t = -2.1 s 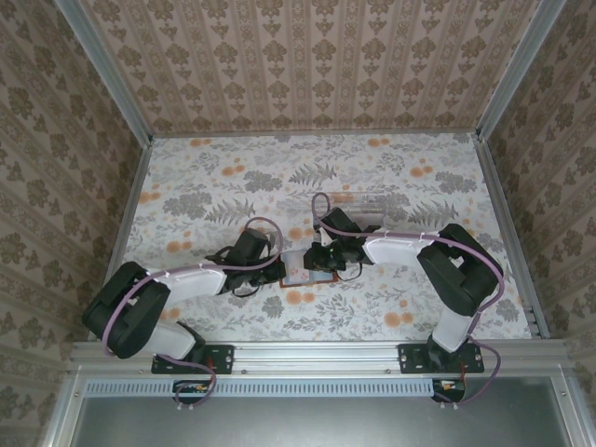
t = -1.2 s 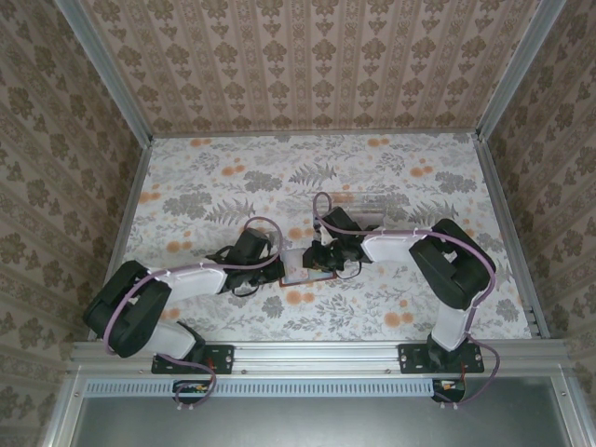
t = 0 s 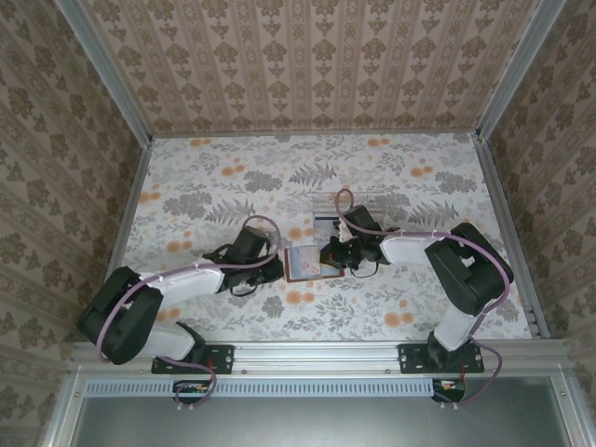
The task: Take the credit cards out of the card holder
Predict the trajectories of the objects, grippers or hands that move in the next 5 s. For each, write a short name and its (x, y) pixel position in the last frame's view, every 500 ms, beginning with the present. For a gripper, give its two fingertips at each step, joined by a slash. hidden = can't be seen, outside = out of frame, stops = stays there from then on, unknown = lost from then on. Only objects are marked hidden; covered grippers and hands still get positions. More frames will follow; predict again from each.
pink patterned card: (310, 261) (309, 262) (310, 262) (311, 262) (317, 262) (332, 257) (347, 238) hidden hidden hidden hidden
robot's left gripper: (280, 271)/(281, 271) (297, 260)/(297, 260) (298, 265)/(298, 265) (298, 265)/(299, 265) (298, 265)/(298, 265) (296, 266)/(296, 266) (283, 253)/(291, 252) (253, 261)/(273, 259) (246, 267)/(266, 265) stops
robot's right gripper: (319, 262)/(319, 262) (318, 263)/(318, 263) (316, 263)/(320, 265) (316, 262)/(316, 263) (324, 260)/(325, 260) (340, 256)/(341, 256) (353, 233)/(354, 233) (359, 233)/(360, 233) (369, 231)/(369, 231) (373, 227)/(373, 226) (370, 223)/(370, 222)

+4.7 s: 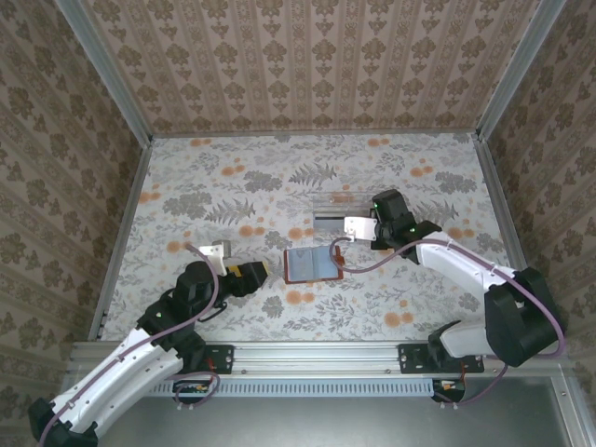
robot's left gripper: (244, 267)/(264, 264) (241, 268)/(262, 264) (241, 268)/(262, 264) (242, 268)/(262, 265) (246, 270)/(266, 266) (263, 277)/(282, 273) (277, 268)/(294, 265) (284, 268)/(299, 265) stops
robot's right gripper: (371, 224)/(371, 223) (369, 224)/(369, 223) (369, 226)/(369, 218) (366, 215)/(368, 205) (359, 201)/(366, 192) (340, 237)/(350, 232) (335, 263)/(345, 259) (331, 267)/(340, 264) stops

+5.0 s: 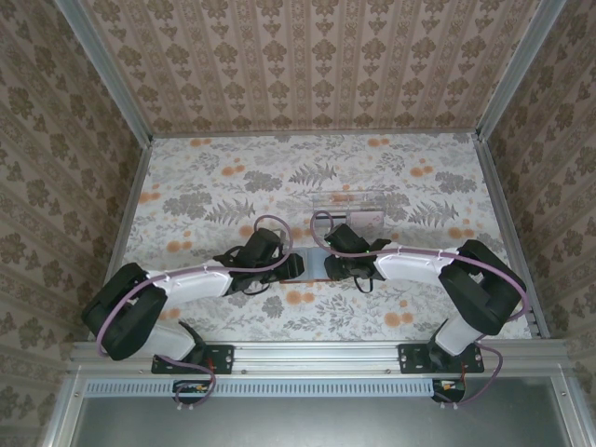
robot's left gripper: (287, 268)/(301, 266) (288, 269)/(301, 267) (297, 265)/(312, 262) (311, 263)/(323, 261) (313, 266)/(325, 265) (305, 260)/(317, 259) (297, 258)/(310, 257) (287, 264)/(302, 261) (286, 268)/(301, 265) (285, 268)/(300, 266) (292, 266)/(306, 264)
robot's right gripper: (330, 268)/(339, 265) (330, 268)/(339, 265) (330, 268)/(339, 265) (334, 262)/(343, 261) (341, 253)/(350, 252) (334, 251)/(343, 251) (333, 258)/(342, 257) (329, 268)/(338, 266) stops

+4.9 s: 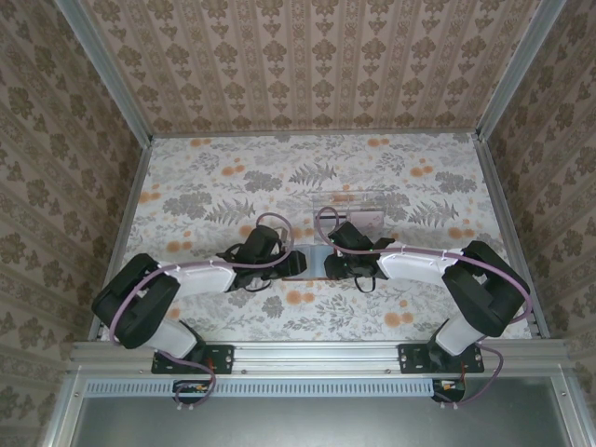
brown card holder with clear sleeves: (310, 263) (313, 262) (317, 261) (320, 261) (323, 260) stops
white patterned card: (301, 262) (305, 261) (309, 260) (312, 260) (315, 259) stops
robot's left gripper: (289, 267)/(304, 264) (297, 267)/(312, 264) (300, 266)/(317, 263) (303, 265)/(322, 261) (304, 264)/(322, 260) (304, 264)/(322, 260) (305, 264)/(323, 260) (306, 264)/(325, 260) (306, 263)/(326, 259) (306, 266)/(323, 262) (307, 270)/(314, 268)
robot's right gripper: (329, 269)/(339, 267) (329, 270)/(338, 268) (330, 270)/(339, 268) (330, 269)/(340, 267) (340, 260)/(349, 258) (344, 266)/(352, 266) (344, 266)/(351, 266) (344, 266)/(351, 266) (343, 266)/(352, 266) (345, 253)/(352, 253) (330, 261)/(333, 261)

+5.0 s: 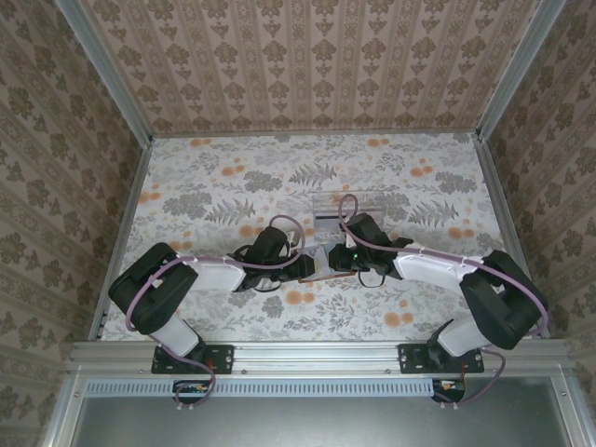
white patterned card: (319, 261) (319, 261) (319, 261) (319, 261) (319, 262) (319, 261) (319, 262) (319, 263) (324, 261) (339, 255) (349, 233)
robot's left gripper: (308, 269)/(314, 268) (307, 270)/(314, 269) (307, 270)/(314, 269) (307, 270)/(313, 269) (301, 270)/(310, 268) (307, 264)/(313, 263) (308, 266)/(313, 265) (308, 266)/(312, 265) (307, 266)/(310, 266) (305, 267)/(308, 266) (299, 255)/(309, 254)
robot's right gripper: (330, 260)/(333, 261) (327, 262)/(332, 263) (326, 262)/(328, 263) (332, 260)/(332, 260) (335, 259)/(335, 259) (328, 257)/(332, 257) (323, 258)/(328, 259) (323, 260)/(325, 260) (331, 258)/(331, 259) (346, 255)/(346, 255) (362, 233)/(363, 233)

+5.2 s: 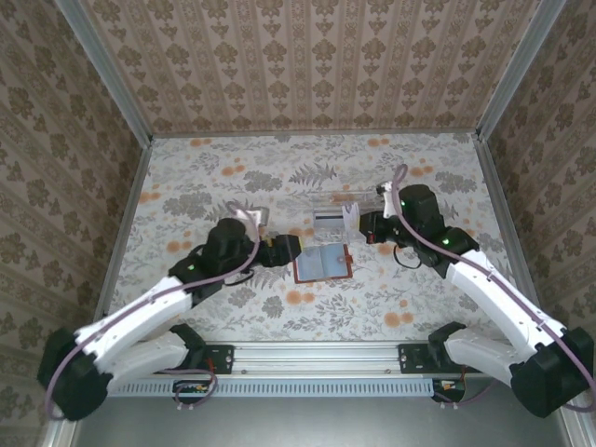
brown card holder with clear sleeves: (322, 263) (322, 263) (322, 263) (322, 263) (322, 263) (322, 263) (322, 263) (322, 263) (319, 264) (312, 268) (307, 271)
white patterned card: (351, 221) hidden hidden (331, 228) stops
robot's left gripper: (278, 242)/(301, 242) (235, 256)/(260, 254) (234, 261)/(258, 259) (233, 263)/(257, 260) (232, 263)/(257, 260) (232, 263)/(256, 260) (234, 265)/(258, 262) (249, 269)/(272, 263) (274, 267)/(292, 263) (284, 266)/(298, 263) (284, 272)/(297, 269)
robot's right gripper: (358, 221)/(359, 221) (330, 224)/(330, 224) (326, 223)/(326, 222) (331, 219)/(331, 218) (332, 223)/(332, 216) (332, 218)/(334, 208) (332, 215)/(337, 203) (335, 232)/(345, 226) (340, 256)/(350, 253) (328, 268)/(336, 266) (327, 267)/(336, 266)

